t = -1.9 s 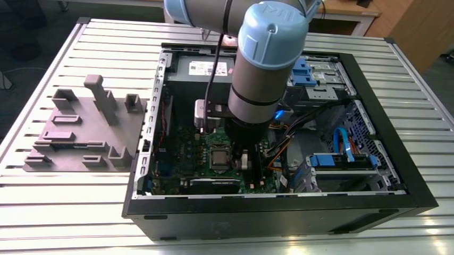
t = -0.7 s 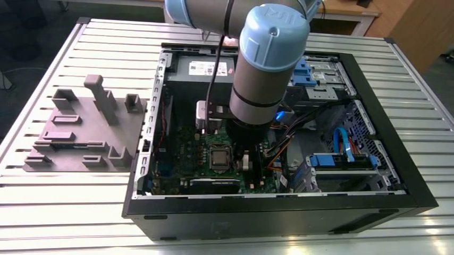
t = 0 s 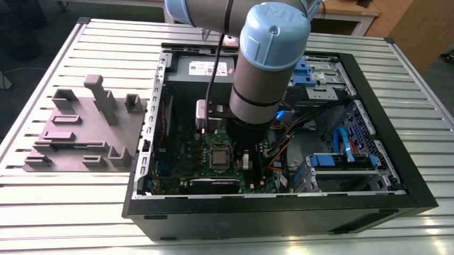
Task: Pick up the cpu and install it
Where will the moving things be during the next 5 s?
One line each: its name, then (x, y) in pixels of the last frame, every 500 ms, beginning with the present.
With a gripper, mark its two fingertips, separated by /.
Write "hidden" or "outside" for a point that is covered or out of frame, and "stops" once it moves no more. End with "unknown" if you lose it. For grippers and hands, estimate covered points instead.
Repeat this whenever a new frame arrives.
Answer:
gripper: (237, 166)/(237, 166) (238, 164)/(238, 164) (238, 161)/(238, 161) (239, 158)/(239, 158) (239, 158)/(239, 158) (239, 158)/(239, 158) (239, 158)/(239, 158) (240, 154)/(240, 154) (240, 153)/(240, 153) (239, 152)/(239, 152) (237, 147)/(237, 148)

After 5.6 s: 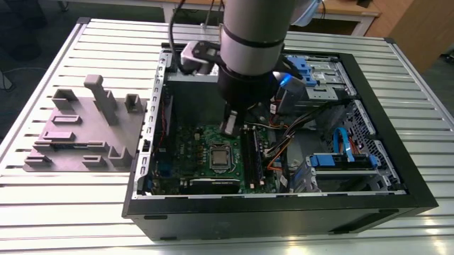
silver square CPU: (220, 157) (220, 157) (220, 157) (220, 157) (220, 157) (220, 157) (220, 157) (176, 149) (132, 140) (89, 131) (62, 126)
metal socket load plate: (220, 159) (220, 159) (220, 159) (220, 159) (220, 159) (220, 159) (220, 159) (220, 151) (220, 144) (219, 136) (219, 132)
thin metal socket lever: (232, 159) (232, 159) (232, 159) (232, 159) (232, 159) (232, 159) (232, 159) (232, 152) (232, 144) (231, 137) (231, 132)
gripper: (232, 138)/(232, 138) (226, 125)/(226, 125) (220, 108)/(220, 108) (215, 90)/(215, 90) (213, 76)/(213, 76) (211, 65)/(211, 65) (211, 59)/(211, 59) stops

